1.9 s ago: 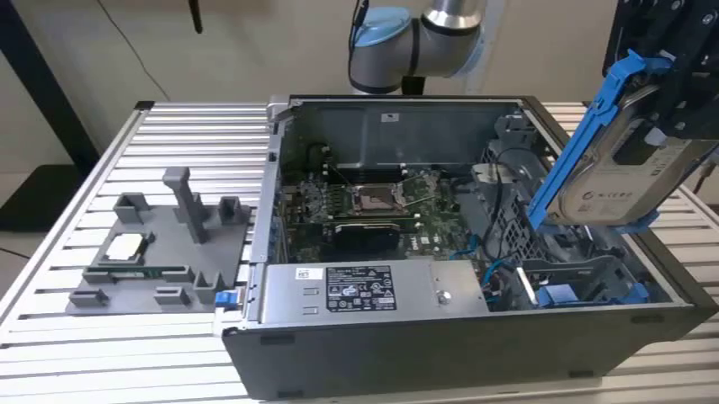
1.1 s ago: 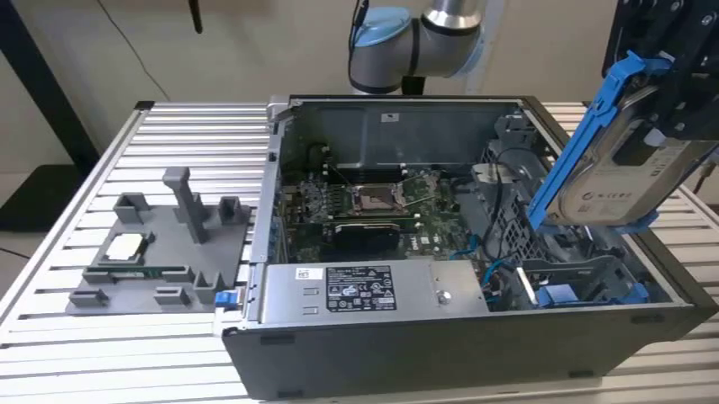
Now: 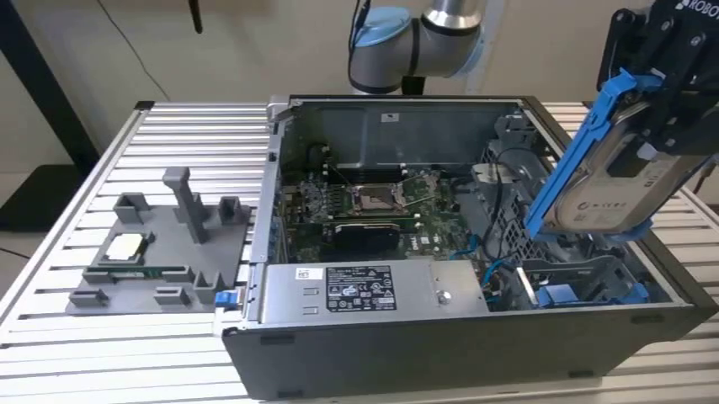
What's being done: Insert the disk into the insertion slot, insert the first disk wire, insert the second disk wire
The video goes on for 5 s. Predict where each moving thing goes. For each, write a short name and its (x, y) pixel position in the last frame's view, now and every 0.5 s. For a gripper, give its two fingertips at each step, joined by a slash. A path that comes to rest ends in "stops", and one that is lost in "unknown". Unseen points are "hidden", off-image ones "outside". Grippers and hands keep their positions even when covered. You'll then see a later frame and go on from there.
hard disk in blue caddy: (626, 164) (624, 171) (624, 177) (623, 182) (622, 184) (622, 188) (619, 194) (616, 204) (613, 214) (608, 222) (604, 228)
gripper: (603, 154)/(620, 172) (604, 161)/(620, 179) (605, 167)/(621, 185) (604, 172)/(620, 190) (604, 173)/(620, 191) (603, 176)/(618, 194) (602, 183)/(618, 201) (602, 191)/(617, 209) (600, 200)/(615, 219) (596, 208)/(610, 226) (594, 211)/(608, 229)

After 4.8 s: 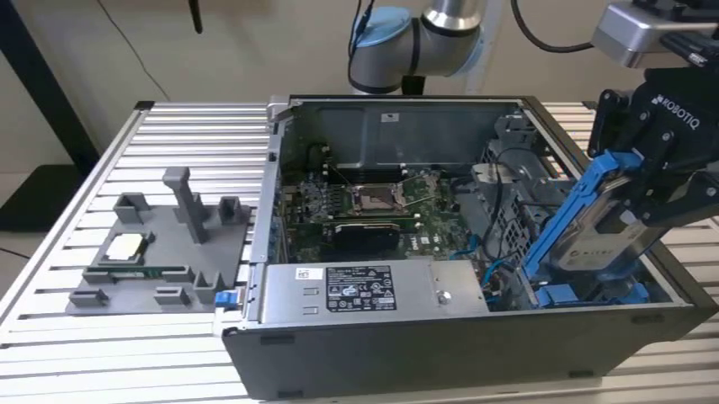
hard disk in blue caddy: (604, 227) (602, 231) (600, 236) (596, 243) (582, 267) (570, 290) stops
gripper: (593, 210)/(607, 228) (594, 213)/(608, 231) (590, 219)/(604, 238) (586, 226)/(599, 244) (583, 230)/(595, 249) (584, 221)/(602, 247) (587, 212)/(604, 237) (582, 207)/(599, 232) (577, 205)/(593, 229) (573, 201)/(588, 225) (571, 202)/(586, 225)

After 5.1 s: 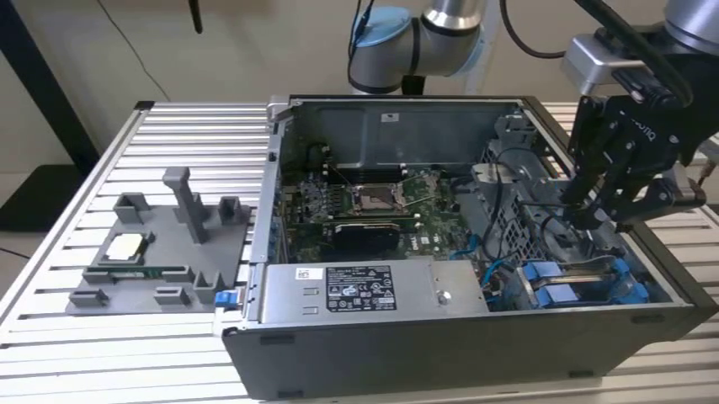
gripper: (571, 201)/(586, 225) (569, 200)/(583, 224) (568, 200)/(582, 223) (571, 204)/(581, 220) (574, 209)/(578, 216) (574, 210)/(578, 217) (578, 214)/(582, 221) (583, 219)/(588, 226) stops

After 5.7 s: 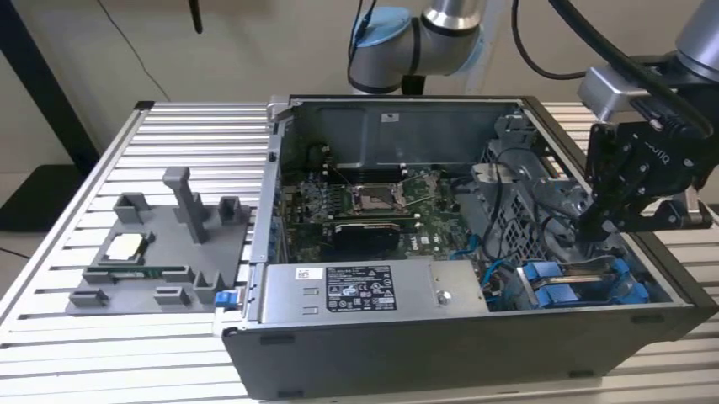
gripper: (589, 228)/(593, 235) (591, 233)/(596, 240) (594, 239)/(599, 246) (596, 243)/(601, 251) (596, 247)/(601, 254) (599, 249)/(604, 257) (599, 252)/(603, 259) (598, 253)/(602, 261) (598, 255)/(602, 262) stops

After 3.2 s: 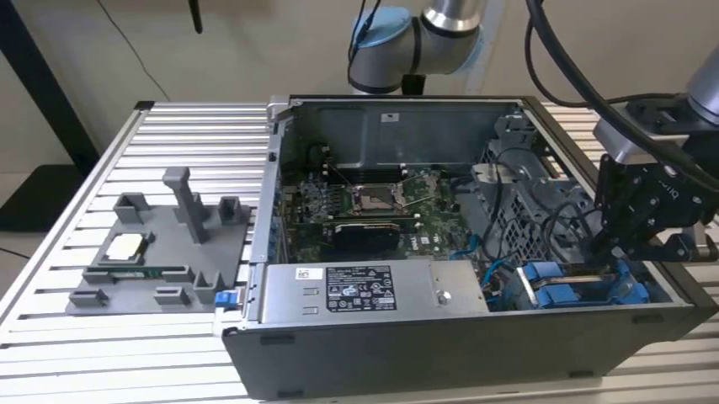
gripper: (598, 252)/(603, 260) (597, 254)/(602, 261) (598, 255)/(602, 262) (598, 257)/(602, 265) (595, 259)/(601, 269) (597, 252)/(605, 266) (603, 245)/(612, 258) (606, 241)/(615, 254) (614, 231)/(623, 245) (617, 226)/(626, 239) (622, 219)/(631, 232)

